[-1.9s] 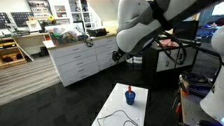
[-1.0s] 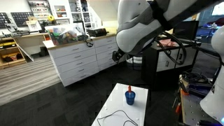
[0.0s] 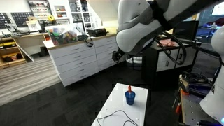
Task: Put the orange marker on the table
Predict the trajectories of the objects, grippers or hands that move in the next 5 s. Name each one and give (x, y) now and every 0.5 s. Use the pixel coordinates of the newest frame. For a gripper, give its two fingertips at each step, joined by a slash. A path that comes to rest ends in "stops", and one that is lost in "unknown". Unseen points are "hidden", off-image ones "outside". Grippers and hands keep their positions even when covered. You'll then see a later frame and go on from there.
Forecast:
black robot gripper: (117, 63)/(129, 58) (117, 63)/(129, 58) (117, 63)/(129, 58) (117, 62)/(128, 58) (118, 66)/(129, 62) (120, 73)/(132, 68) (121, 79)/(133, 73) (121, 84)/(131, 77) (123, 86)/(132, 79) (125, 90)/(134, 83) (125, 92)/(135, 85)

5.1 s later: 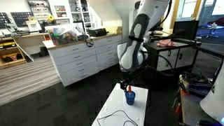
orange marker: (130, 93) (130, 93) (130, 93) (130, 93) (130, 93) (130, 93) (130, 93) (131, 94) (129, 94) (127, 90) (127, 85)
black robot gripper: (125, 92)/(135, 86) (125, 91)/(135, 85) (124, 91)/(134, 85) (124, 91)/(134, 86) (125, 91)/(134, 87) (126, 92)/(133, 88) (129, 91)/(132, 89) (129, 91)/(132, 89) (126, 92)/(129, 90) (125, 87)/(127, 86) (125, 82)/(127, 80)

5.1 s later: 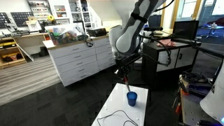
orange marker: (127, 84) (128, 79) (131, 79) (134, 80) (135, 82) (136, 84) (136, 87) (136, 90) stops
black robot gripper: (125, 81)/(127, 79) (125, 76)/(128, 75) (128, 75)/(131, 73) (130, 77)/(132, 75) (131, 78)/(133, 76) (131, 82)/(133, 79) (131, 85)/(133, 83) (131, 88)/(133, 85) (130, 90)/(134, 84) (126, 88)/(131, 80) (121, 84)/(127, 75)

